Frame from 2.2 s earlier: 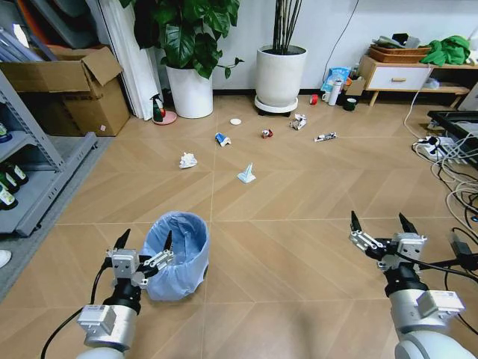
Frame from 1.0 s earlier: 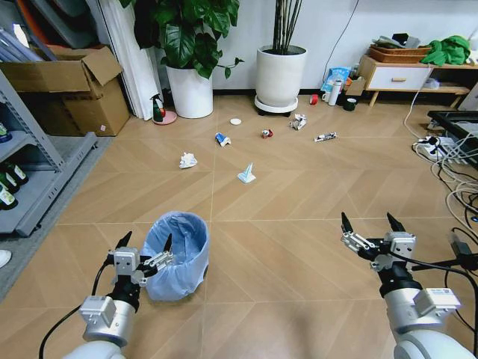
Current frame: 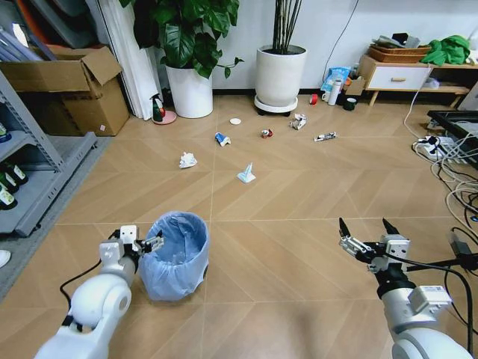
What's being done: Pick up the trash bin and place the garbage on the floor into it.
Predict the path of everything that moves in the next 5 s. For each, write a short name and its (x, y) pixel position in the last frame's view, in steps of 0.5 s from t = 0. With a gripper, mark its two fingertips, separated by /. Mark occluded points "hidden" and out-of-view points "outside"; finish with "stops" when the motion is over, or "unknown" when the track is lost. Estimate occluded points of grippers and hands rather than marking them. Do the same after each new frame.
trash bin with blue liner: (176, 256) (176, 256) (176, 256) (176, 256) (175, 254) (172, 251) (170, 248) (172, 246) (173, 246) (173, 249) (174, 250)
crumpled white paper: (188, 160) (188, 160) (188, 160) (188, 160) (188, 160) (188, 160) (188, 160) (188, 160) (187, 162) (186, 169) (191, 180)
light blue face mask: (246, 174) (246, 174) (246, 174) (246, 174) (246, 174) (246, 174) (246, 174) (246, 174) (246, 176) (247, 184) (256, 197)
crushed blue paper cup: (223, 139) (223, 139) (223, 139) (223, 139) (223, 139) (223, 139) (223, 139) (223, 139) (222, 141) (222, 146) (228, 155)
round white lid: (235, 121) (235, 121) (235, 121) (235, 121) (235, 121) (235, 121) (235, 121) (235, 121) (235, 122) (235, 127) (241, 133)
robot's left gripper: (131, 234)/(160, 232) (138, 234)/(165, 232) (140, 238)/(166, 236) (144, 240)/(162, 238) (151, 240)/(156, 240) (152, 238)/(152, 238) (136, 232)/(136, 232) (138, 231)/(138, 231) (138, 232)/(138, 232) stops
robot's right gripper: (380, 220)/(343, 220) (378, 224)/(342, 224) (377, 225)/(341, 224) (378, 224)/(341, 224) (379, 223)/(342, 222) (379, 222)/(342, 221) (384, 211)/(347, 209) (386, 212)/(348, 210) (385, 212)/(347, 211) stops

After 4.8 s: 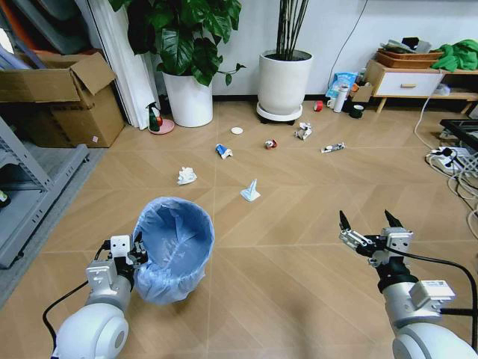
trash bin with blue liner: (174, 250) (175, 250) (175, 249) (175, 249) (174, 248) (173, 244) (170, 241) (160, 240) (159, 238) (161, 238) (165, 240)
crumpled white paper: (187, 176) (196, 187) (206, 201) (220, 218) (235, 240) (249, 258) (247, 257) (248, 258) (248, 258) (246, 252) (239, 224)
light blue face mask: (250, 191) (264, 205) (279, 222) (299, 242) (324, 267) (345, 291) (343, 289) (344, 289) (344, 289) (344, 289) hidden
crushed blue paper cup: (223, 151) (234, 160) (244, 171) (258, 184) (274, 199) (288, 212) (286, 211) (287, 212) (287, 212) (287, 212) hidden
round white lid: (237, 130) (246, 138) (255, 146) (269, 155) (282, 166) (295, 176) stops
robot's left gripper: (140, 235)/(140, 235) (141, 235)/(141, 235) (141, 234)/(141, 234) (141, 234)/(141, 234) (141, 233)/(141, 233) (141, 230)/(141, 230) (137, 228)/(137, 228) (126, 226)/(126, 226) (126, 223)/(126, 223) (128, 224)/(128, 224) (130, 223)/(130, 223)
robot's right gripper: (382, 212)/(344, 213) (381, 213)/(343, 214) (380, 213)/(341, 215) (379, 213)/(340, 215) (378, 213)/(340, 215) (370, 215)/(334, 217) (318, 226)/(292, 230) (258, 240)/(237, 246) (257, 253)/(237, 258) (251, 252)/(241, 255) (247, 253)/(247, 253)

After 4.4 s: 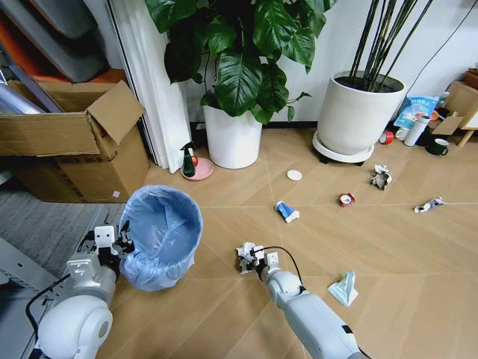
trash bin with blue liner: (161, 238) (164, 239) (168, 241) (171, 242) (174, 238) (175, 235) (172, 237) (176, 239) (179, 243) stops
crumpled white paper: (248, 257) (240, 229) (233, 201) (225, 174) (202, 208) (183, 236) (180, 237) (184, 239) (186, 241) stops
light blue face mask: (344, 289) hidden hidden hidden hidden (344, 289) hidden (340, 290) (320, 291) (301, 293) (296, 293)
crushed blue paper cup: (287, 212) hidden hidden hidden hidden (287, 212) (287, 212) (284, 212) (269, 213) (255, 213) (250, 213)
round white lid: (294, 175) (294, 175) (294, 175) (294, 175) (294, 175) (294, 175) (294, 175) (292, 175) (279, 176) (267, 176) (263, 176)
robot's left gripper: (128, 224)/(128, 224) (129, 223)/(130, 223) (132, 225)/(132, 225) (146, 226)/(146, 226) (153, 221)/(153, 221) (152, 219)/(152, 219) (146, 221)/(146, 221) (149, 222)/(149, 222) (151, 225)/(152, 225) (152, 227)/(152, 227) (154, 229)/(154, 229)
robot's right gripper: (252, 253)/(240, 256) (247, 253)/(246, 254) (251, 233)/(251, 233) (227, 171)/(227, 171) (174, 208)/(173, 208) (188, 201)/(173, 205) (258, 197)/(234, 202) (306, 214)/(281, 220) (310, 223)/(285, 229) (310, 234)/(286, 238) (304, 258)/(281, 262)

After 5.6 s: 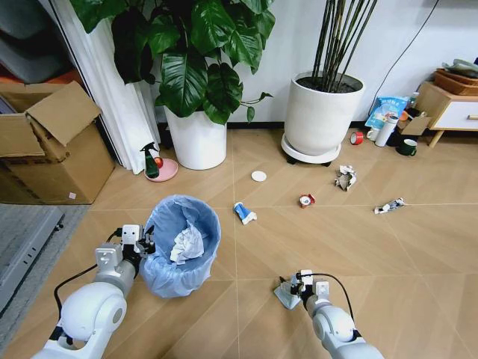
trash bin with blue liner: (181, 246) (181, 245) (182, 244) (181, 247) (188, 245) stops
light blue face mask: (289, 293) (289, 293) (289, 292) (288, 239) (222, 217) (196, 227) (194, 244) (193, 249) stops
crushed blue paper cup: (245, 213) (245, 213) (245, 213) (245, 213) hidden hidden (245, 213) (245, 213) (245, 224) (248, 241) (255, 259)
round white lid: (258, 176) (258, 176) (258, 176) (258, 176) (258, 176) (258, 176) (258, 176) (258, 176) (259, 183) (263, 195) (270, 207)
robot's left gripper: (153, 228)/(153, 228) (154, 228)/(154, 228) (154, 227)/(155, 227) (156, 229)/(156, 229) (167, 228)/(167, 228) stops
robot's right gripper: (303, 276)/(281, 277) (297, 277)/(284, 277) (291, 275)/(290, 275) (292, 221)/(291, 221) (234, 184)/(234, 184) (185, 203)/(182, 204) (208, 185)/(191, 191) (293, 196)/(269, 201) (304, 207)/(280, 212) (306, 207)/(281, 211) (302, 209)/(278, 214)

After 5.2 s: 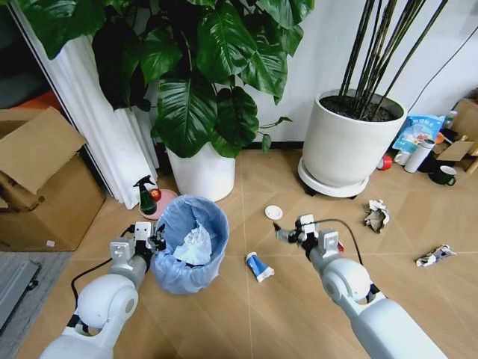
crushed blue paper cup: (259, 267) (256, 267) (256, 267) (256, 266) (261, 251) (256, 214) (223, 197) (196, 225) (196, 250) stops
robot's right gripper: (299, 217)/(275, 222) (275, 251)/(256, 261) (263, 261)/(246, 271) (258, 262)/(249, 267) (258, 256)/(257, 256) (267, 207)/(266, 208) (213, 195)/(212, 195) (197, 211)/(186, 218) (229, 194)/(206, 205) (304, 205)/(279, 211) (313, 225)/(288, 228)

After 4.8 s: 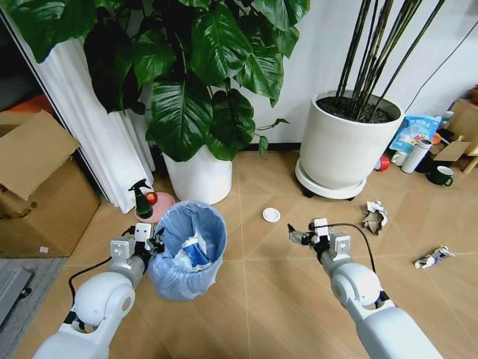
round white lid: (271, 215) (274, 227) (276, 239) (279, 249) stops
robot's right gripper: (315, 222)/(290, 225) (310, 226)/(286, 229) (309, 229)/(285, 232) (310, 237)/(288, 239) (301, 244)/(281, 246) (298, 239)/(279, 240) (299, 243)/(279, 245) (301, 245)/(281, 246) (301, 247)/(281, 249) (295, 247)/(281, 249) (289, 248)/(286, 248)

